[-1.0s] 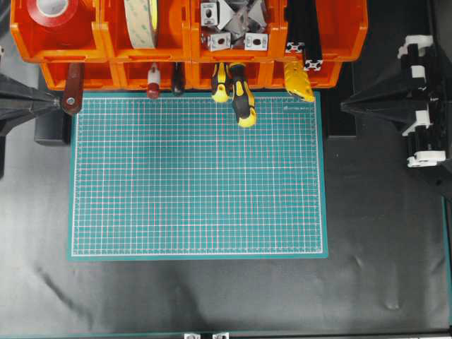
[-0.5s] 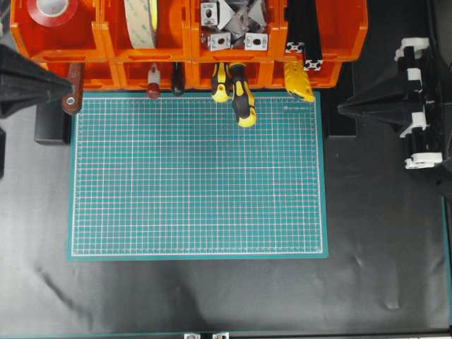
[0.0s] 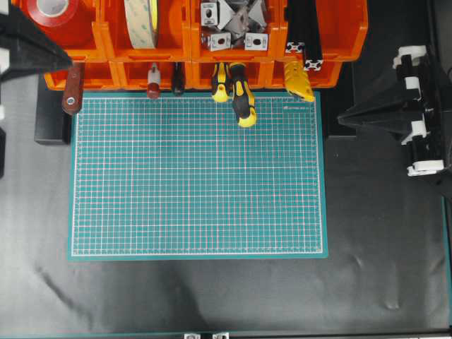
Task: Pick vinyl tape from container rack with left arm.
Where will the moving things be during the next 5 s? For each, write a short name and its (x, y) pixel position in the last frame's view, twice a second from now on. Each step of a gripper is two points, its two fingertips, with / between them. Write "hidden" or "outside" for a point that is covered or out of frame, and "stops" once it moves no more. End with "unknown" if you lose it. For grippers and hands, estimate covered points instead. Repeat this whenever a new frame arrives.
red vinyl tape roll: (52, 8) (52, 8) (52, 8) (52, 6) (52, 5) (58, 7) (78, 36) (127, 106) (185, 188) (184, 190) hidden
robot's left gripper: (69, 54)/(70, 61) (40, 21)/(41, 30) outside/(55, 51) outside/(63, 58) (59, 8)/(62, 38) outside/(48, 16) (46, 3)/(45, 27) (128, 129)/(123, 153) (185, 200)/(181, 220) (179, 190)/(176, 205) (176, 189)/(174, 203)
robot's right gripper: (349, 113)/(348, 104) (348, 114)/(347, 105) (348, 113)/(347, 105) (348, 114)/(347, 105) (348, 114)/(347, 105) (349, 113)/(348, 105) (351, 112)/(350, 104) (358, 109)/(357, 100) stops

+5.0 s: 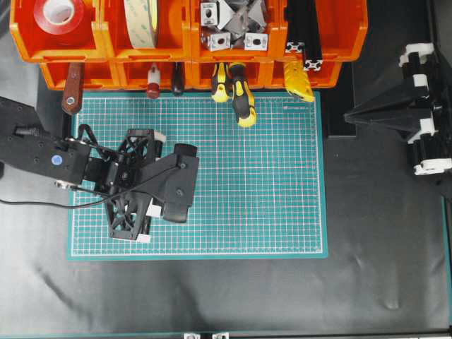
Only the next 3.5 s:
robot's left gripper: (177, 189)/(174, 203) (187, 177)/(183, 209) (189, 168)/(184, 215) (160, 161)/(154, 212) (105, 142)/(94, 198) (33, 110)/(15, 171) (9, 103)/outside (11, 105)/outside

